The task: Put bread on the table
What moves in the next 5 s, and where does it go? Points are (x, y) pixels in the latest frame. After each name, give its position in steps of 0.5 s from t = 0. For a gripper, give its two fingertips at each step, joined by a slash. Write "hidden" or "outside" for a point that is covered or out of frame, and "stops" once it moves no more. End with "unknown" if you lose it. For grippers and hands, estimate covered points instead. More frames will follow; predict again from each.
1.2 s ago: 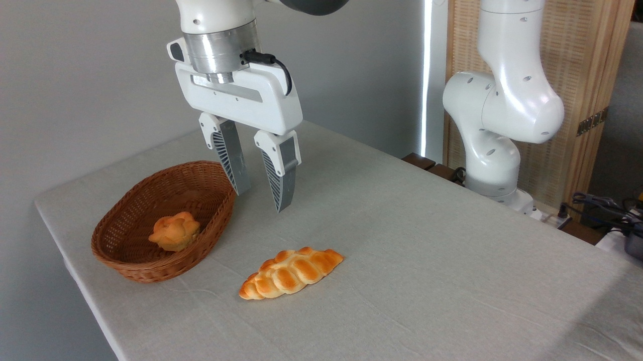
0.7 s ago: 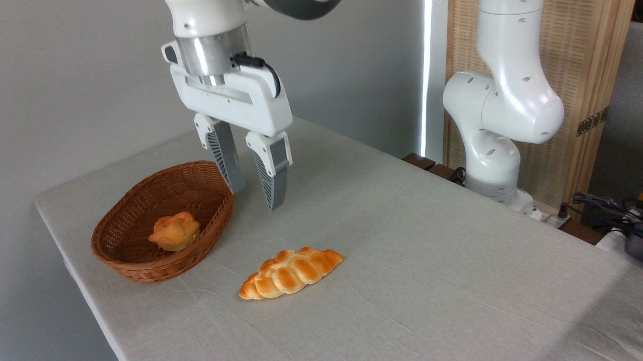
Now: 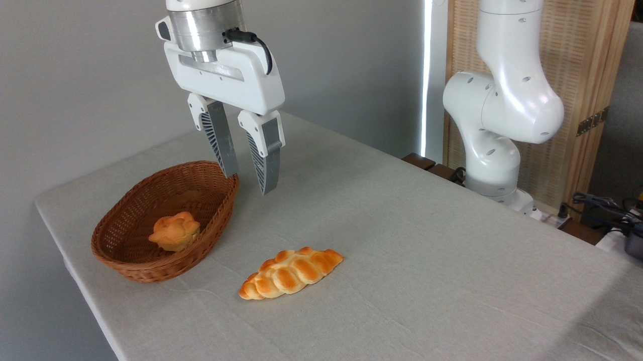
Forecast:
robot gripper: (229, 178)/(265, 195) (230, 179)/(265, 197) (230, 179)/(265, 197) (230, 179)/(265, 197) (230, 179)/(265, 196) (231, 179)/(266, 196) (231, 178)/(266, 196) (196, 196)/(232, 213) (161, 213)/(197, 230) (152, 223)/(185, 239) (160, 227)/(188, 241)

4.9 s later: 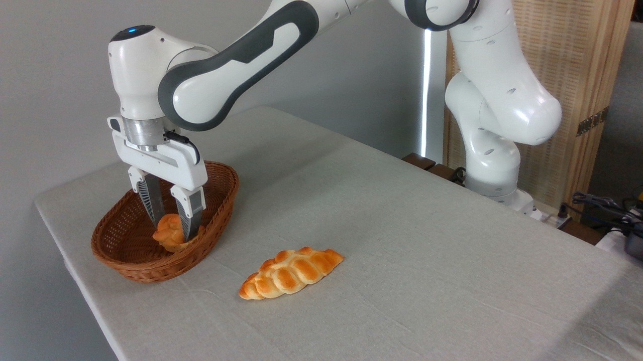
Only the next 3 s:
round golden bread roll: (178, 233) (175, 232) (166, 231) (173, 213) (230, 214) (269, 225) (280, 233)
robot gripper: (160, 228)/(189, 242) (158, 226)/(184, 240) (152, 223)/(172, 234) (156, 206)/(180, 216) (216, 205)/(236, 217) (248, 210)/(270, 225) (246, 211)/(275, 228)

